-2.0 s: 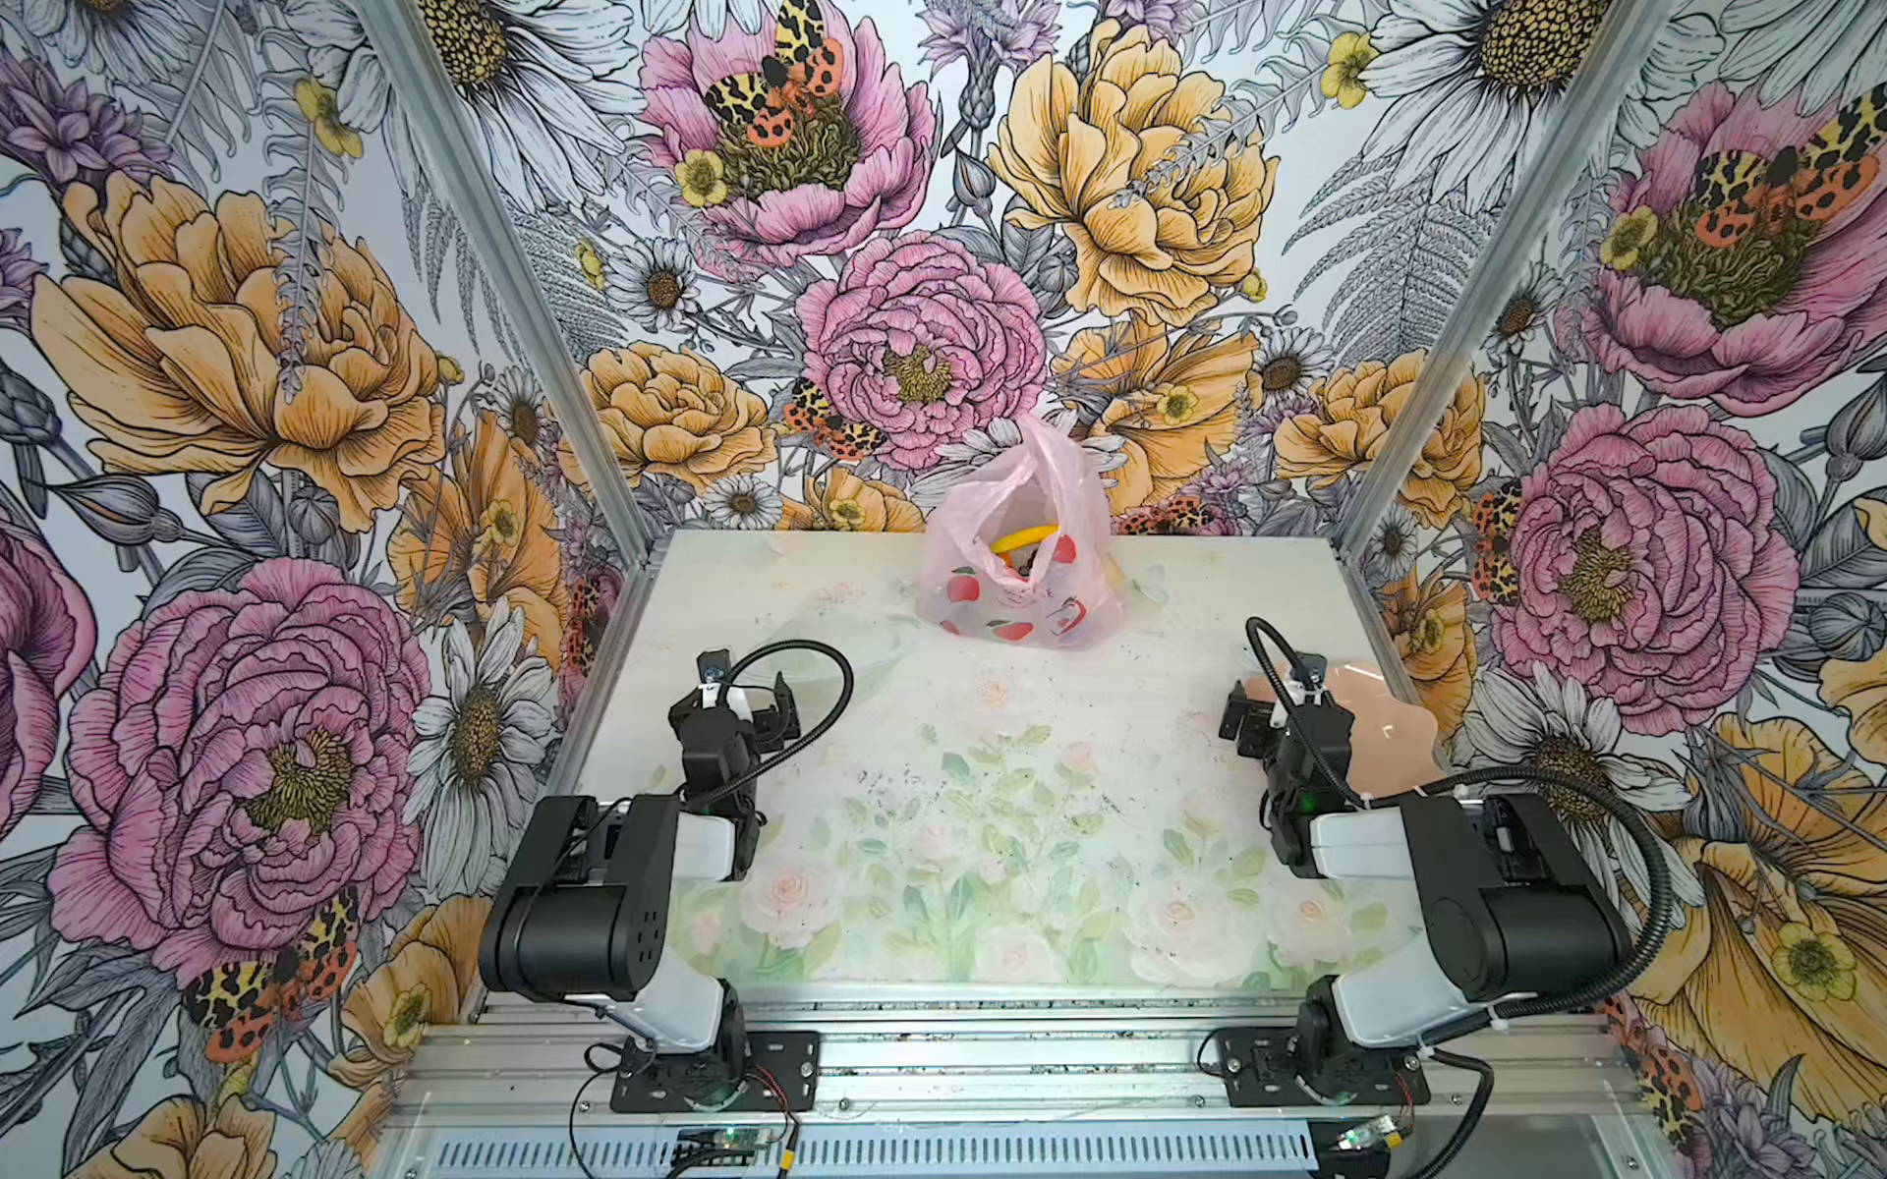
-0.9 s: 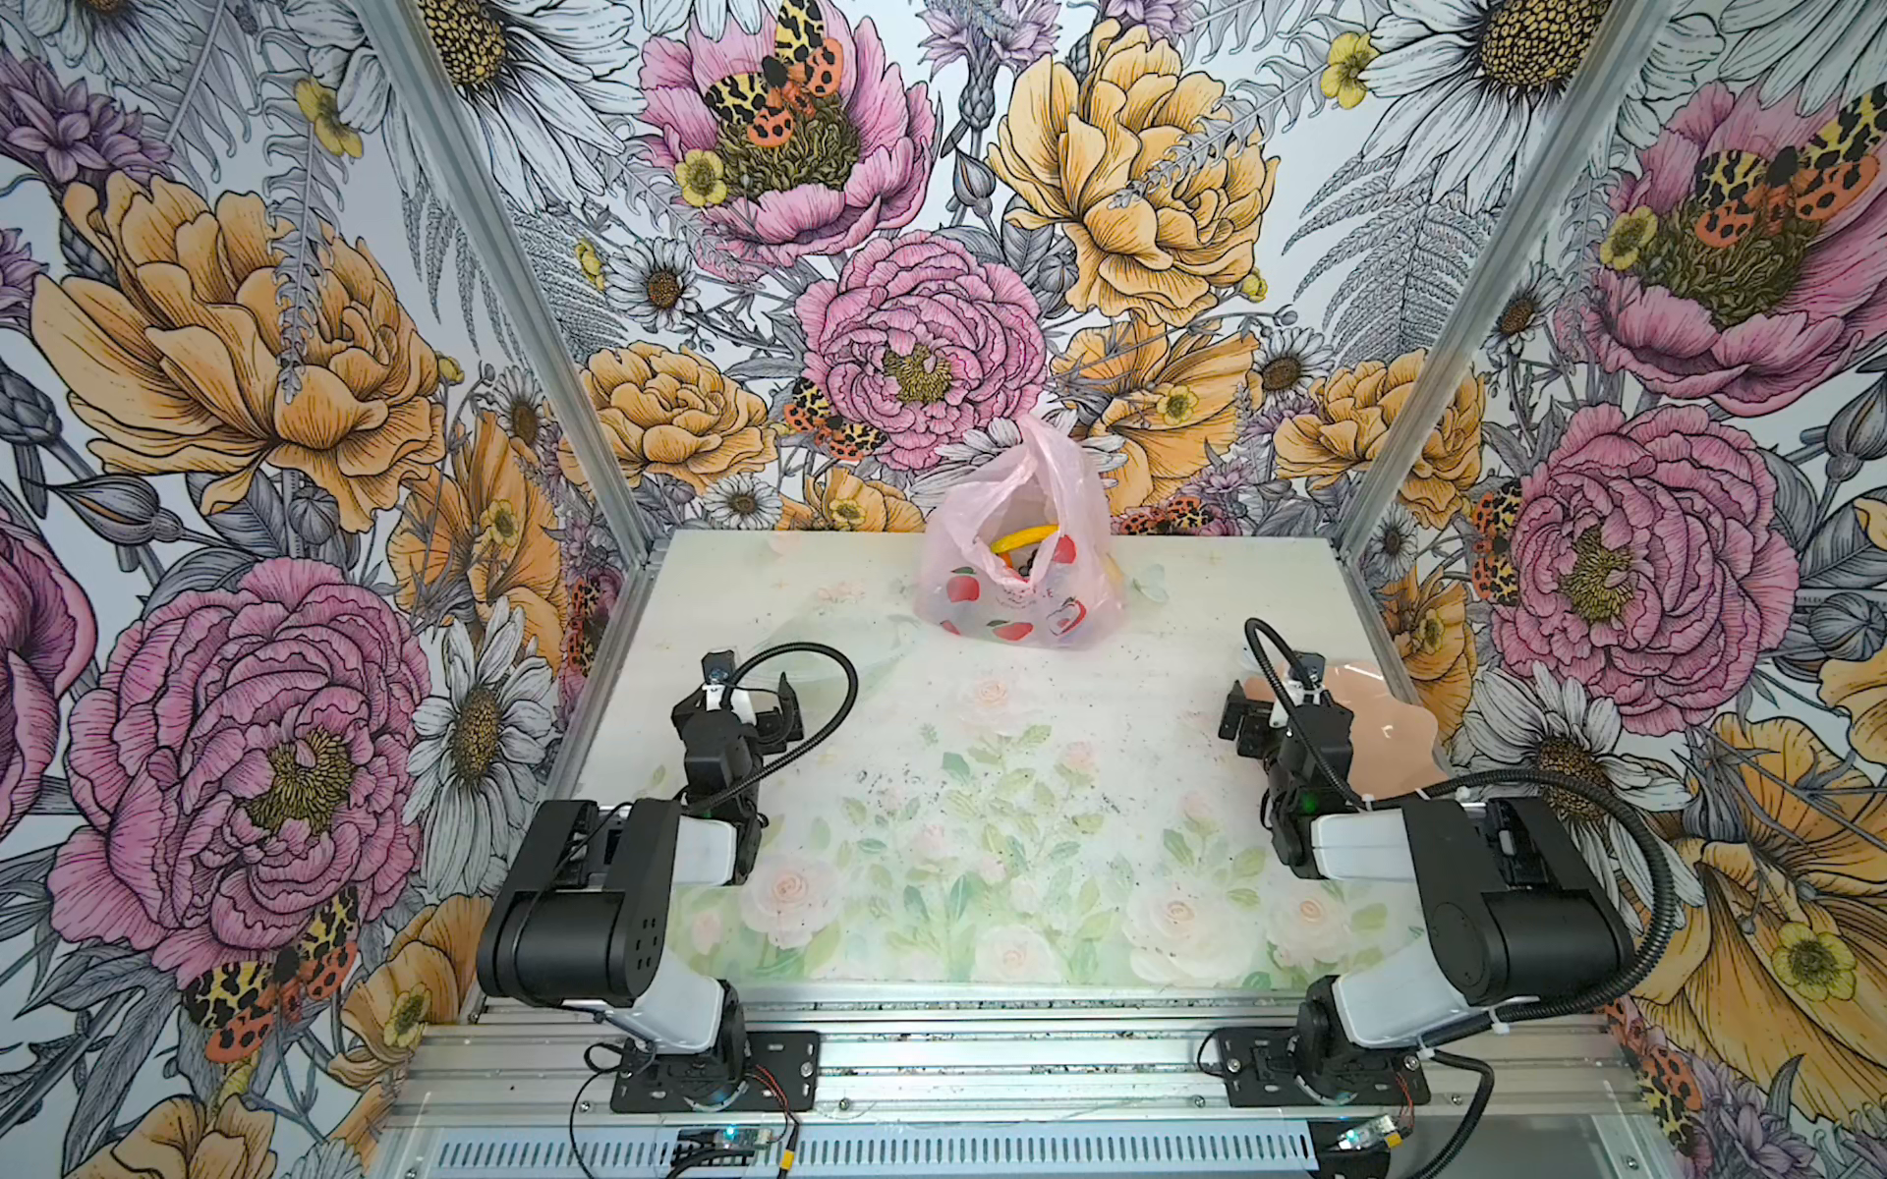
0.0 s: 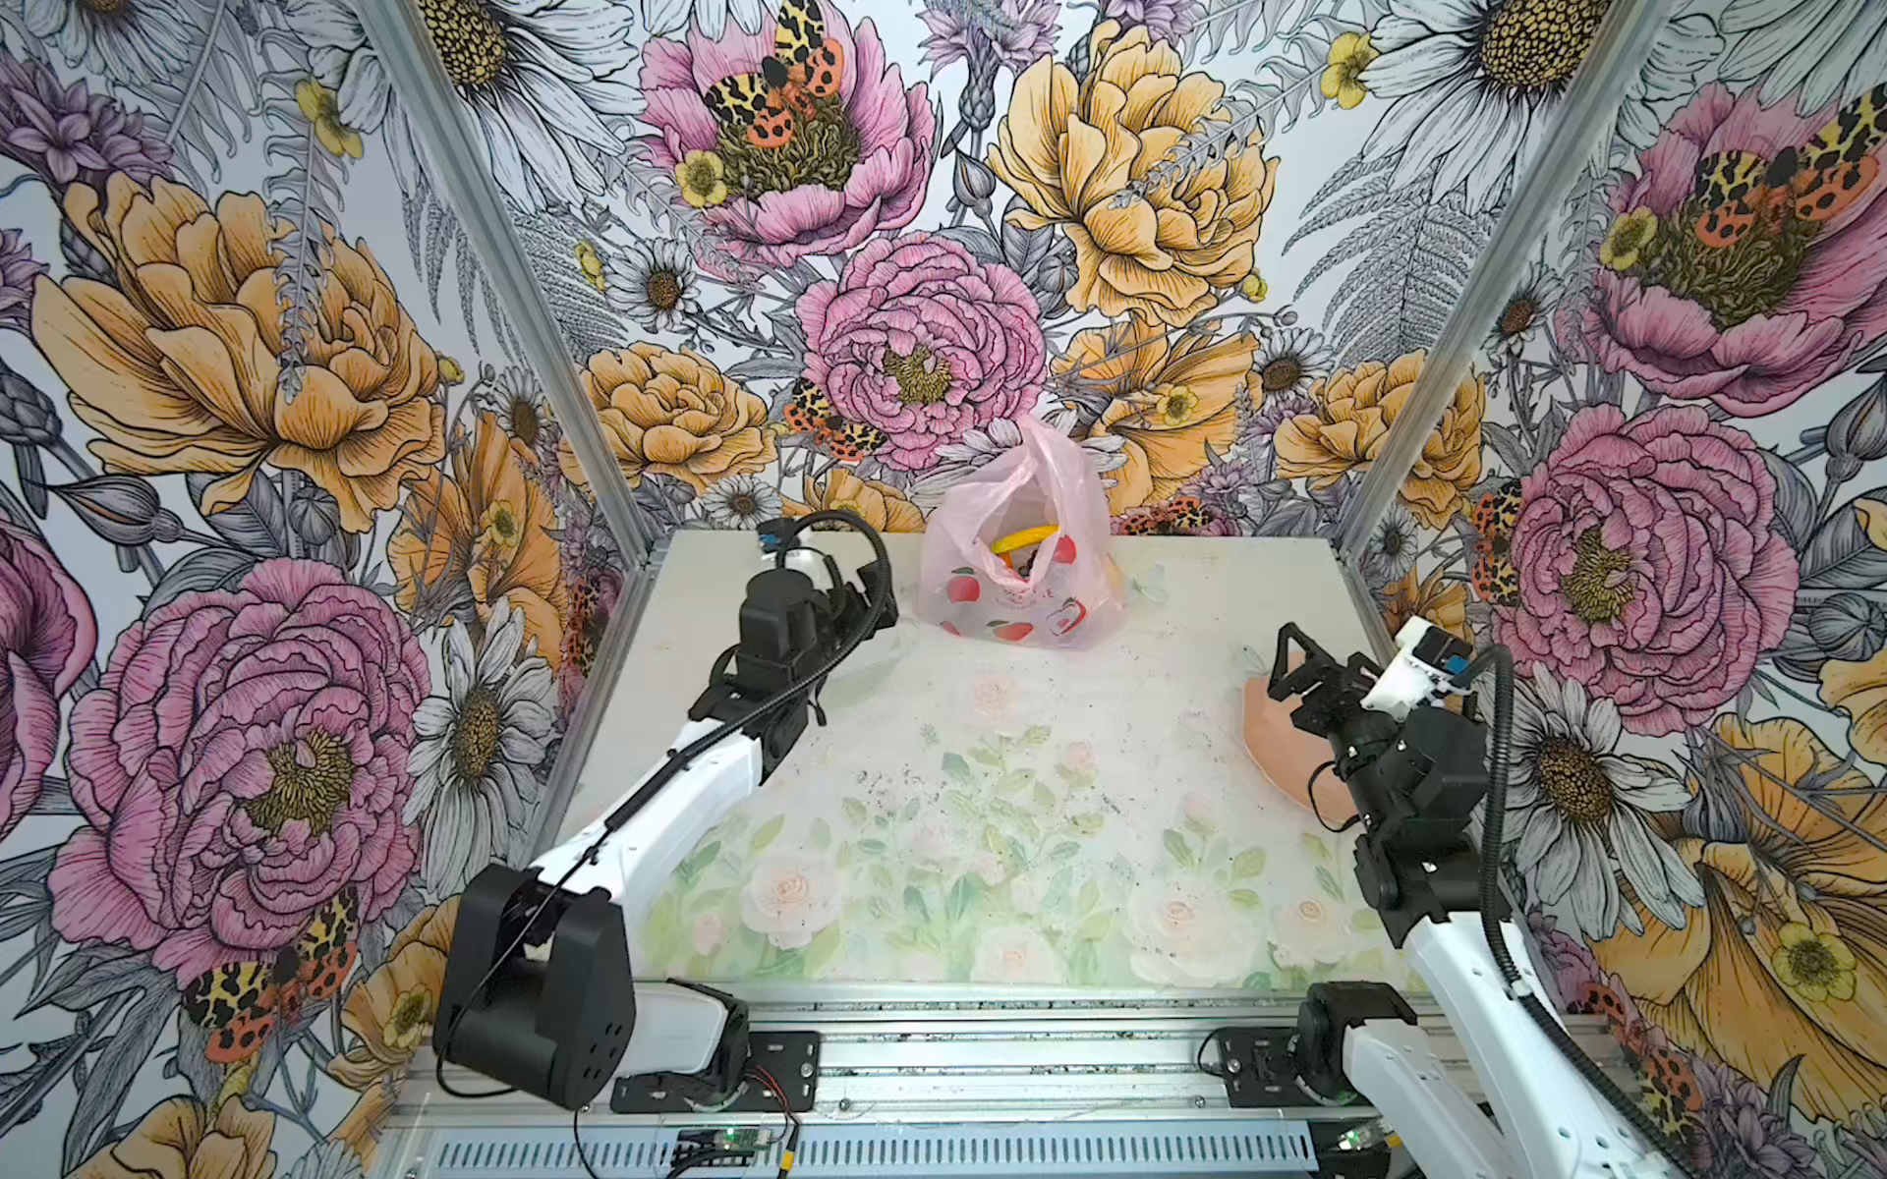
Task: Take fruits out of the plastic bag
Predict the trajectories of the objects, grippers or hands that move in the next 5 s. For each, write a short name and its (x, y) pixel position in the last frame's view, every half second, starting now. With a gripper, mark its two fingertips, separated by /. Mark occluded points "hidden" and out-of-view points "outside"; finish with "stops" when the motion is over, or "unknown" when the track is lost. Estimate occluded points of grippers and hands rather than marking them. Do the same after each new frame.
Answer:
pink plastic bag of fruit: (1020, 551) (1020, 551) (1026, 560) (1026, 587) (994, 628) (982, 643) (973, 653) (980, 657) stops
robot's left gripper: (816, 582)/(884, 565) (964, 468)/(1034, 487) (1003, 497)/(1003, 497) (955, 535)/(956, 535) (910, 622)/(910, 622) (867, 647)/(867, 647) (854, 674)/(855, 674) (815, 712)/(867, 686) (826, 648)/(898, 632) (880, 663)/(944, 664) (868, 678)/(868, 678)
robot's right gripper: (1285, 627)/(1349, 656) (1216, 658)/(1278, 677) (1186, 654)/(1247, 669) (1085, 610)/(1150, 614) (1041, 573)/(1109, 576) (1072, 567)/(1076, 568) (1092, 667)/(1092, 667) (1084, 659)/(1084, 660) (1082, 668)/(1083, 668) (1086, 661)/(1087, 661) (1141, 634)/(1141, 634)

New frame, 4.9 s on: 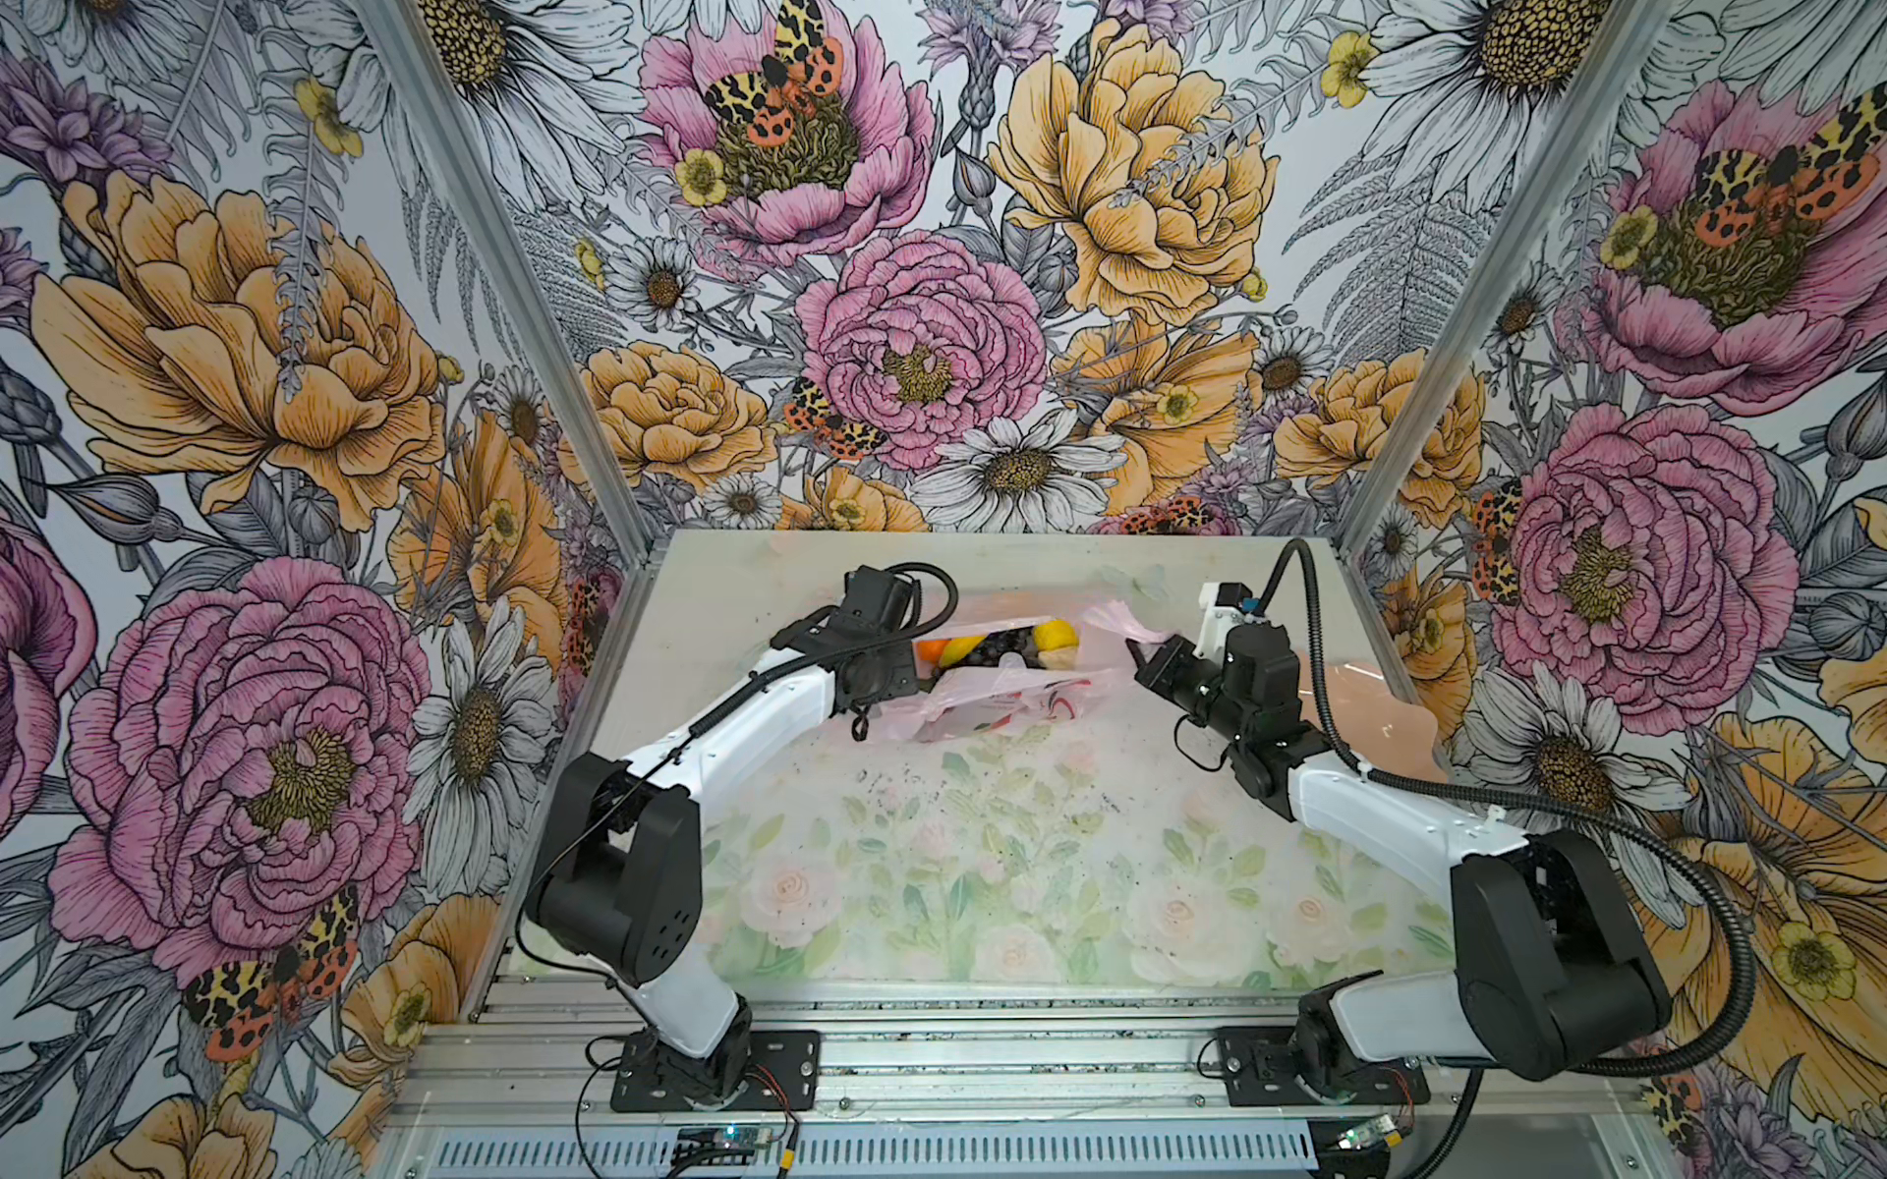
robot's left gripper: (887, 673)/(887, 673) (891, 662)/(891, 662) (895, 665)/(895, 665) (880, 675)/(880, 675) (878, 689)/(878, 689) (875, 705)/(875, 705) (882, 712)/(882, 712) (882, 699)/(882, 699) (855, 672)/(855, 672) (824, 655)/(824, 655) (818, 666)/(845, 654)
robot's right gripper: (1129, 639)/(1130, 640) (1116, 654)/(1123, 662) (1143, 648)/(1191, 663) (1031, 683)/(1088, 666) (937, 685)/(990, 664) (1004, 633)/(1055, 620) (1041, 610)/(1100, 592) (1089, 637)/(1149, 613) (1055, 646)/(1056, 646) (1070, 649)/(1071, 650) (1086, 643)/(1087, 643)

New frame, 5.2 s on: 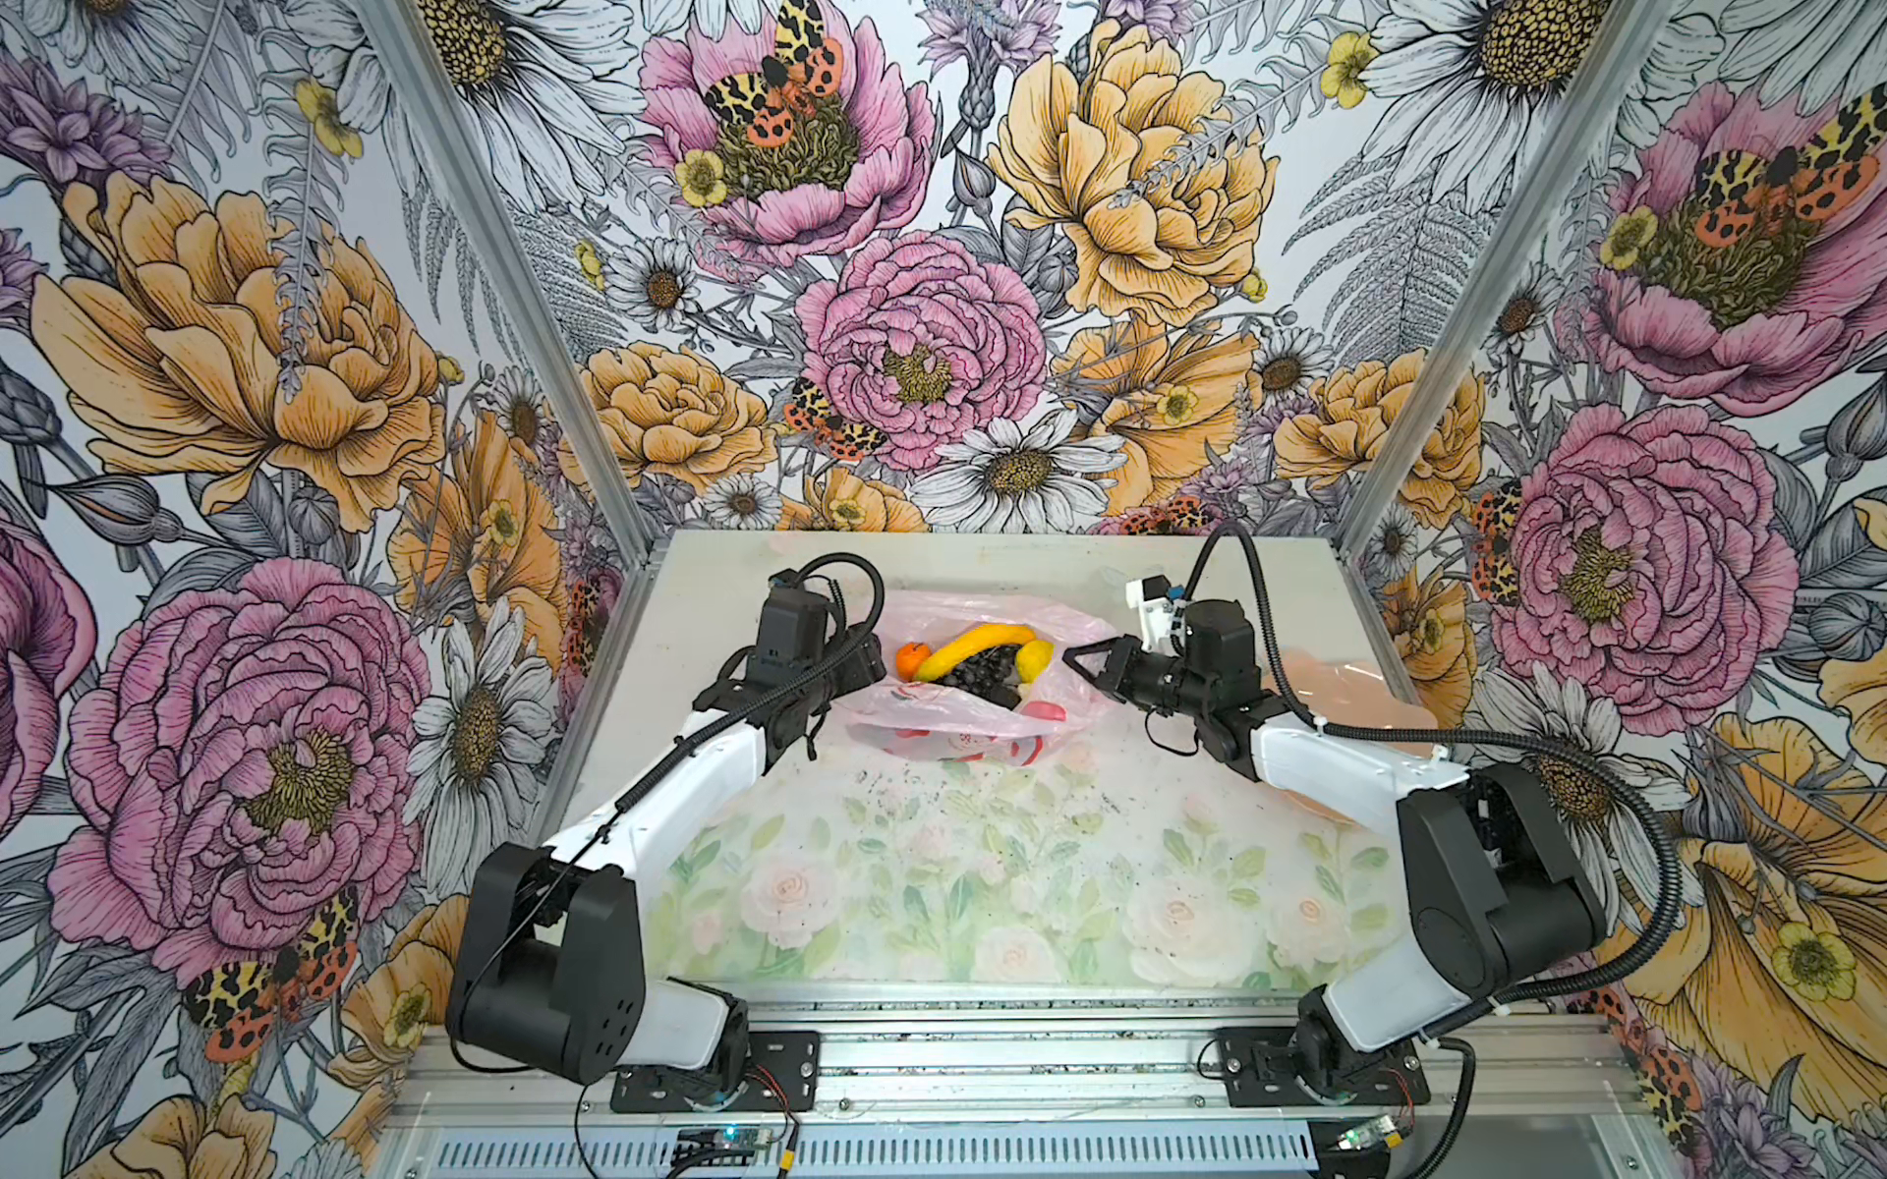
robot's left gripper: (826, 662)/(875, 643) (825, 697)/(881, 669) (828, 742)/(828, 742) (871, 695)/(871, 695) (874, 700)/(874, 700) (878, 703)/(879, 703) (845, 699)/(845, 699) (818, 721)/(818, 721) (820, 703)/(869, 681) (848, 682)/(913, 688) (835, 622)/(883, 622)
robot's right gripper: (1067, 654)/(1067, 654) (1062, 656)/(1062, 656) (1102, 622)/(1102, 622) (1091, 624)/(1109, 648) (1122, 633)/(1175, 661) (1031, 647)/(1100, 660) (1079, 645)/(1080, 645) (1098, 671)/(1098, 671) (1090, 672)/(1091, 672) (1088, 682)/(1088, 683) (1085, 702)/(1085, 702)

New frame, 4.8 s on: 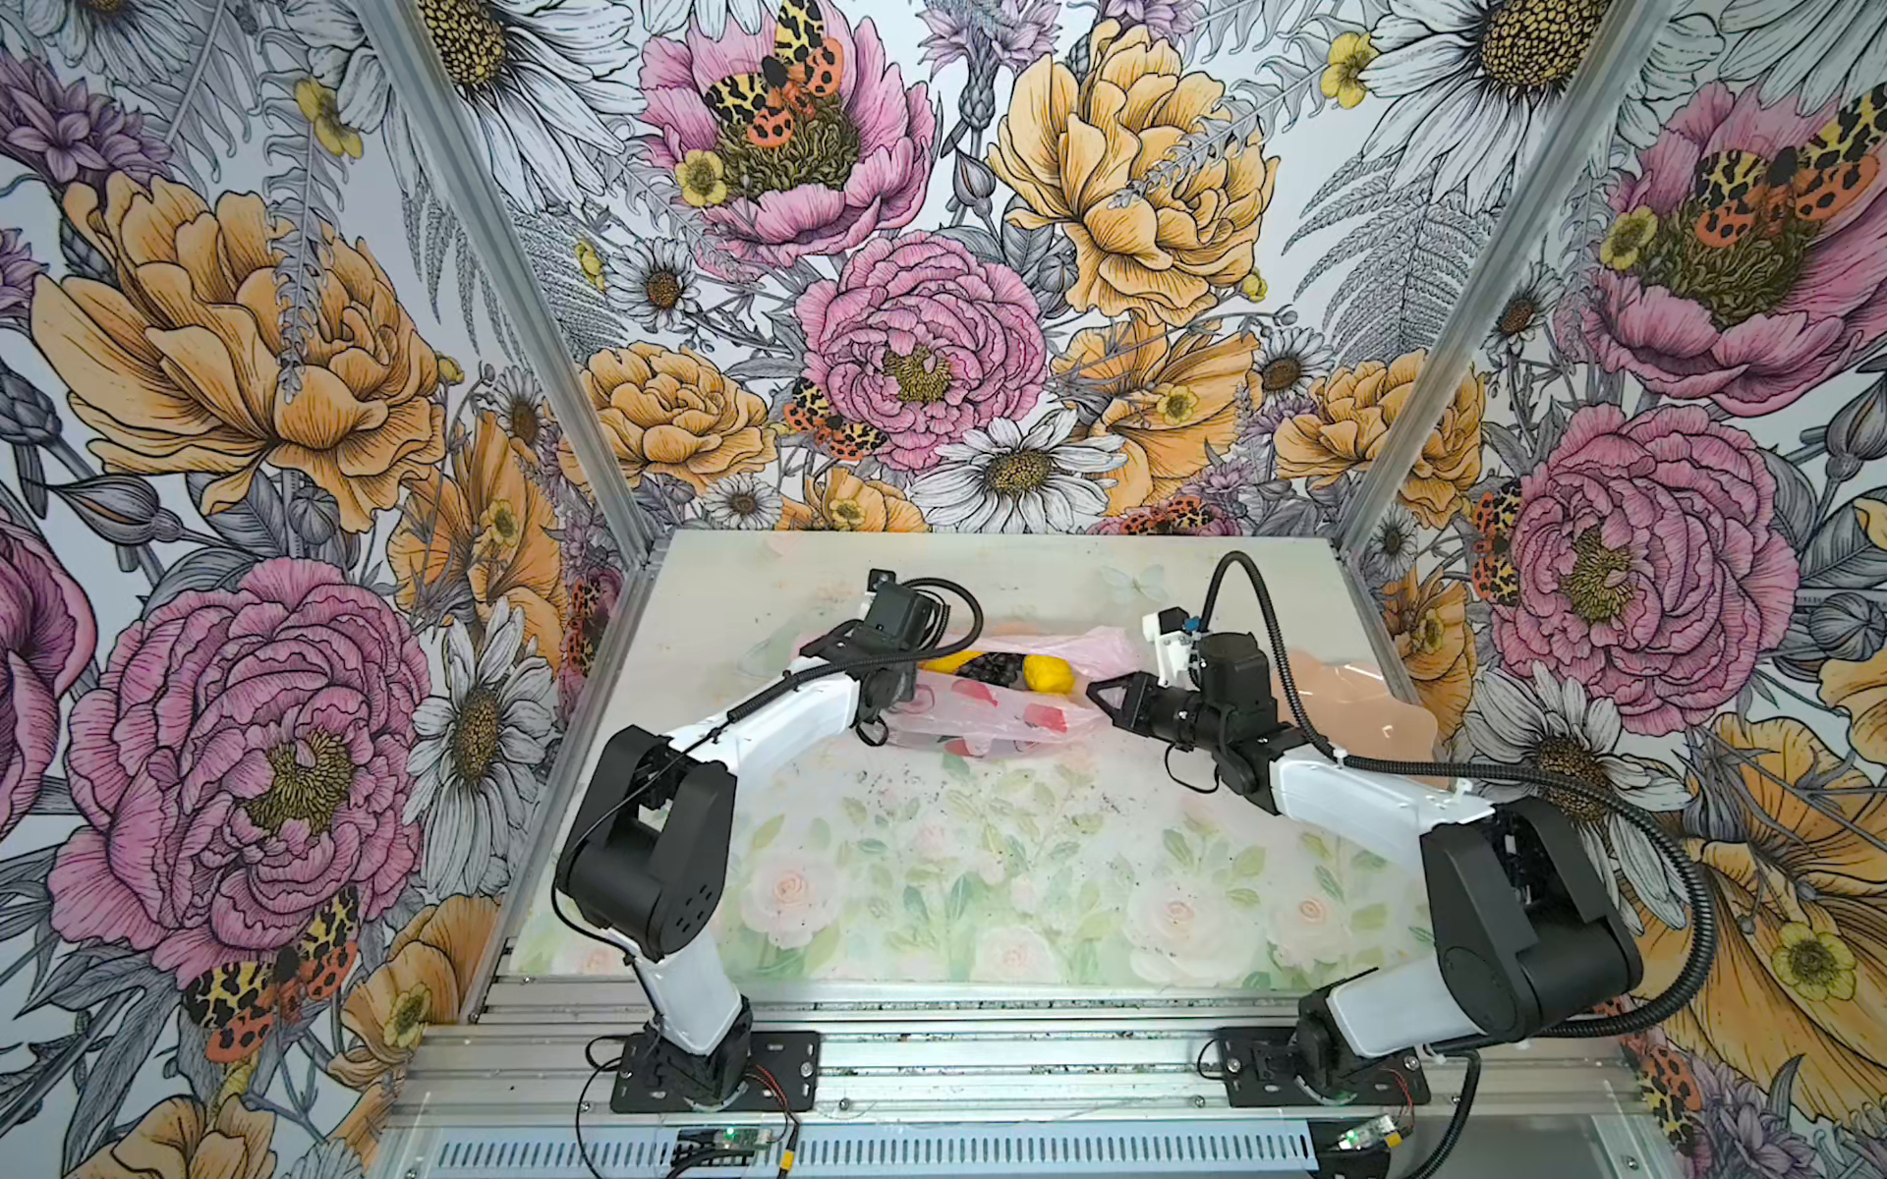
robot's left gripper: (842, 659)/(892, 665) (840, 621)/(898, 618) (817, 692)/(874, 680) (840, 705)/(899, 682) (883, 726)/(892, 722) (886, 752)/(886, 751) (891, 740)/(891, 740) (898, 768)/(899, 768) (907, 779)/(907, 779) (917, 746)/(917, 746) (896, 733)/(896, 733)
robot's right gripper: (1088, 690)/(1088, 690) (1085, 706)/(1086, 707) (1096, 704)/(1097, 704) (1087, 710)/(1088, 710) (1099, 706)/(1100, 706) (1109, 701)/(1120, 707) (1032, 687)/(1082, 677) (995, 650)/(1021, 645) (979, 608)/(1007, 606) (1000, 641)/(1045, 632) (1051, 734)/(1084, 725)

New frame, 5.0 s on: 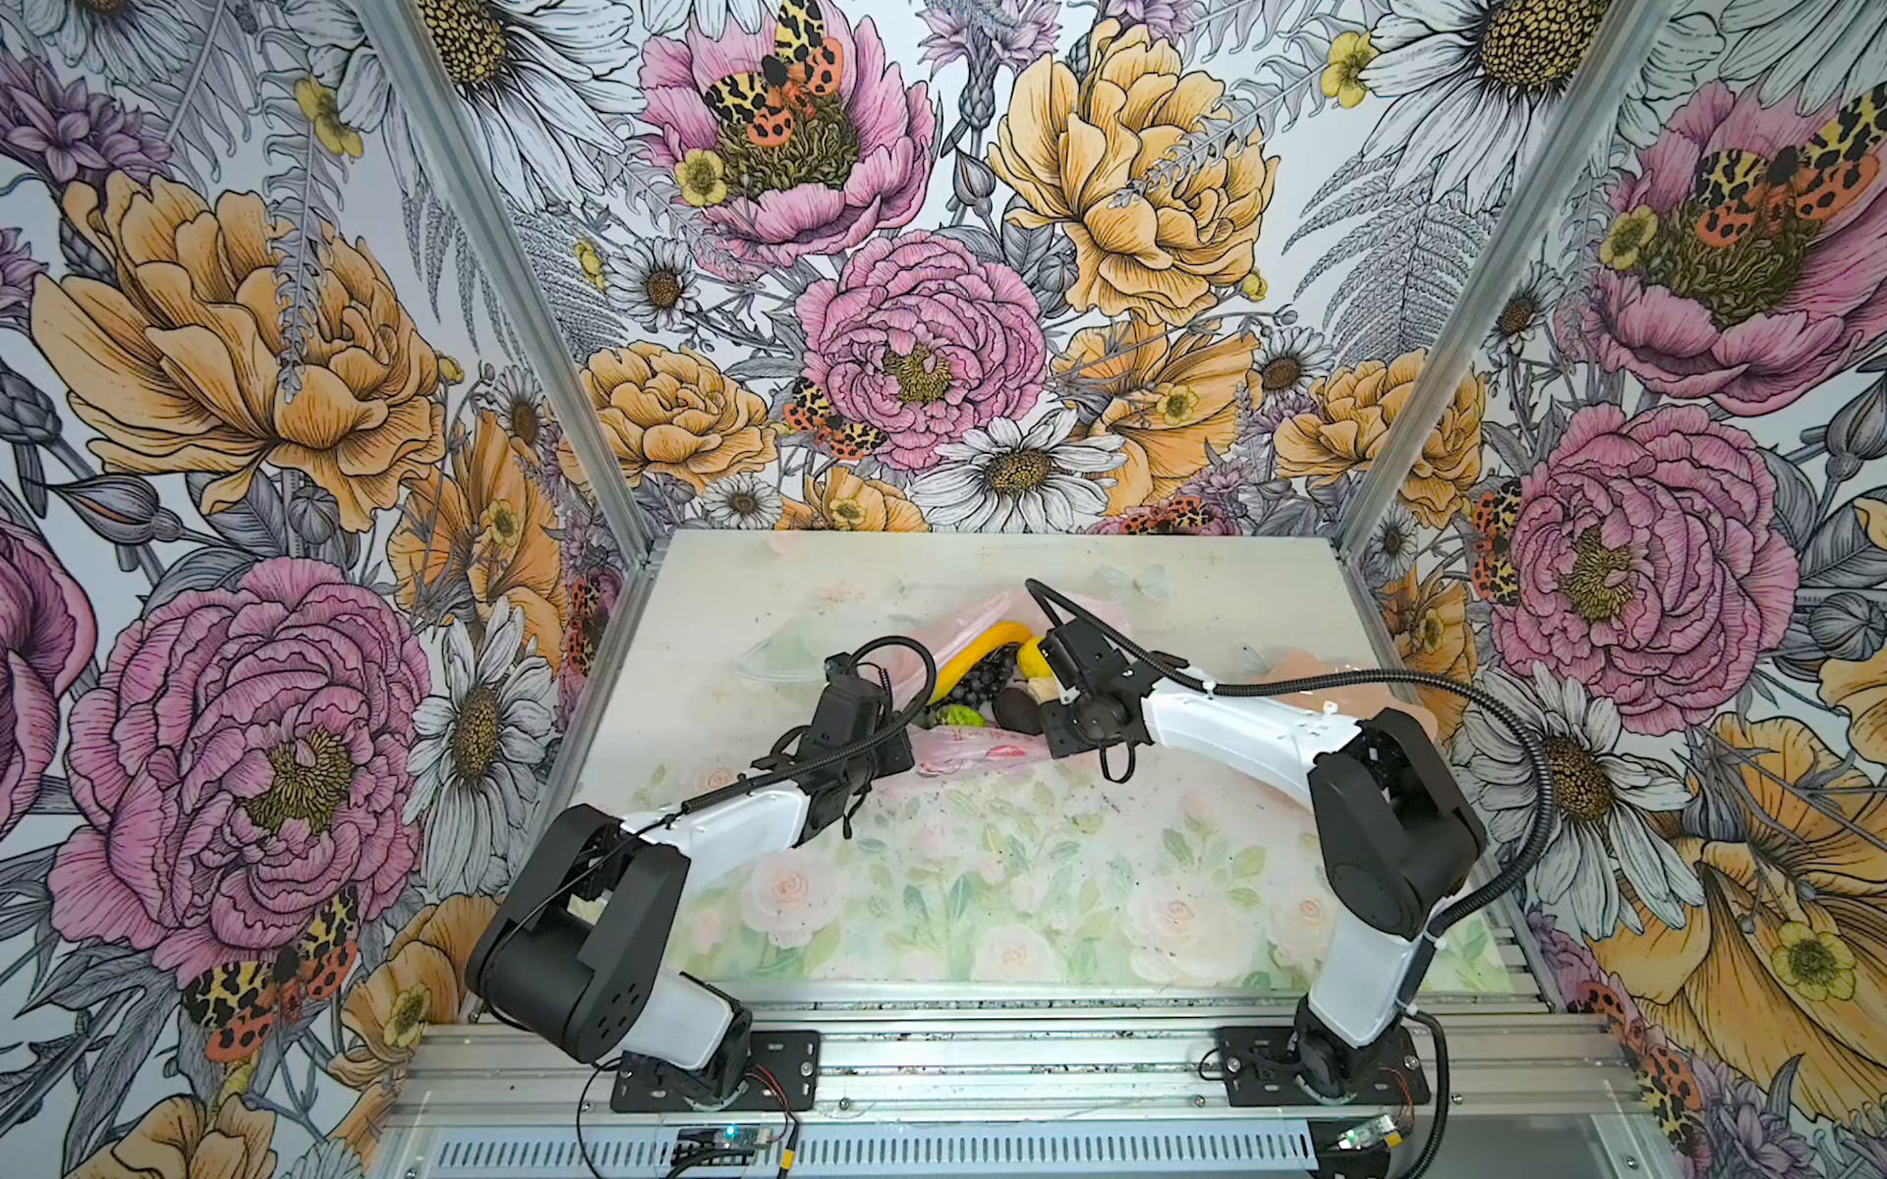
pink plastic bag of fruit: (988, 687) (979, 696) (962, 688) (958, 690) (957, 693) (952, 693) (949, 700) (951, 701) (949, 696) (943, 693) (923, 687)
robot's left gripper: (896, 733)/(896, 733) (880, 723)/(880, 723) (848, 744)/(872, 732) (836, 740)/(884, 707) (863, 730)/(881, 717) (867, 759)/(867, 759) (882, 772)/(882, 772) (887, 787)/(887, 787) (898, 760)/(898, 760) (897, 761)/(897, 761) (873, 761)/(873, 761)
robot's right gripper: (1051, 734)/(1084, 726) (1070, 765)/(1104, 757) (1029, 726)/(1061, 718) (1013, 754)/(1046, 743) (1020, 757)/(1053, 746) (1010, 715)/(1052, 703) (937, 661)/(973, 649) (905, 587)/(936, 581) (954, 631)/(996, 621) (1062, 684)/(1091, 679) (1027, 677)/(1042, 674)

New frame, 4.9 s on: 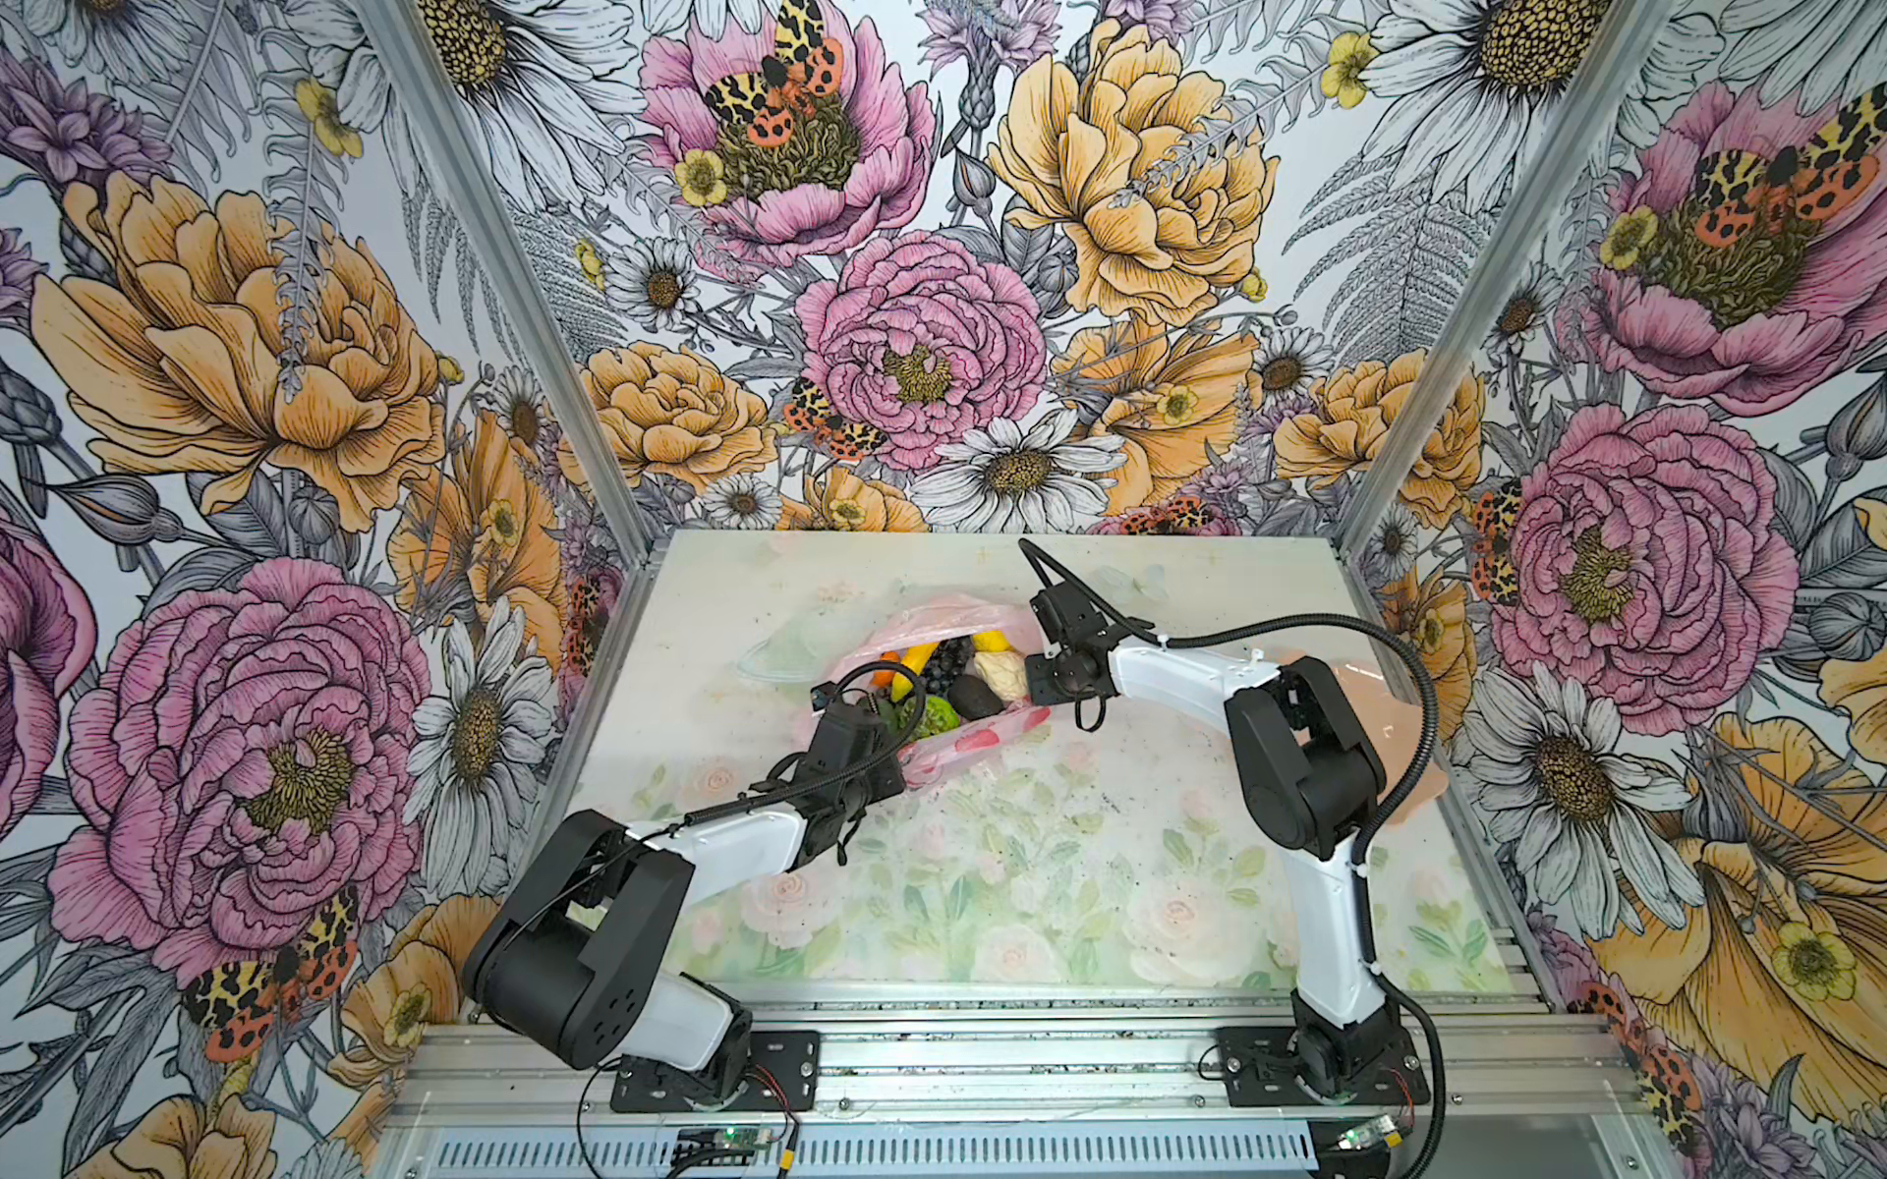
pink plastic bag of fruit: (938, 690) (864, 675) (879, 673) stops
peach scalloped bowl: (1341, 740) (1341, 740) (1341, 740) (1341, 740) (1341, 740) (1341, 740) (1341, 740) (1315, 731) (1238, 722) (1129, 759) (1053, 799)
robot's left gripper: (885, 759)/(885, 759) (810, 762)/(810, 762) (828, 772)/(828, 772) (833, 774)/(833, 774) (845, 773)/(845, 773) stops
robot's right gripper: (1039, 685)/(1055, 683) (955, 663)/(969, 660) (972, 666)/(996, 660) (1086, 648)/(1131, 653) (1284, 713)/(1333, 745) (1382, 800)/(1422, 848) (1356, 810)/(1379, 842) (1356, 803)/(1362, 813) (1297, 780)/(1298, 781) (1197, 794)/(1198, 795) (1139, 825)/(1140, 825)

